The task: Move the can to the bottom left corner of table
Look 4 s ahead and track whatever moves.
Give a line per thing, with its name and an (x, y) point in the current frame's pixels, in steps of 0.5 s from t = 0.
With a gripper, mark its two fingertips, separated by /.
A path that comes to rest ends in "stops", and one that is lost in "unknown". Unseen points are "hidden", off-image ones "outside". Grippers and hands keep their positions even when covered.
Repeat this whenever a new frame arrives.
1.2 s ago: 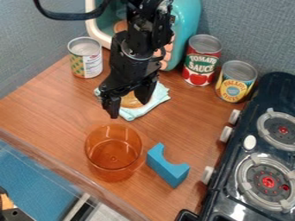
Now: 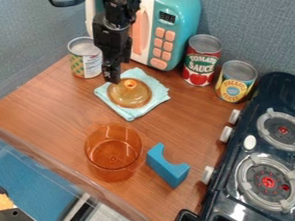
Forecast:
green and yellow patterned can: (86, 57) (80, 57) (74, 57) (64, 58) (53, 61) (41, 71) (32, 87) (24, 103) (19, 109)
black robot gripper: (114, 83)/(125, 63) (104, 73)/(108, 54) (94, 64)/(91, 46) (84, 59)/(74, 43) (74, 58)/(57, 44) (63, 67)/(42, 53) (56, 82)/(32, 67) (49, 94)/(23, 79) (43, 91)/(17, 76)

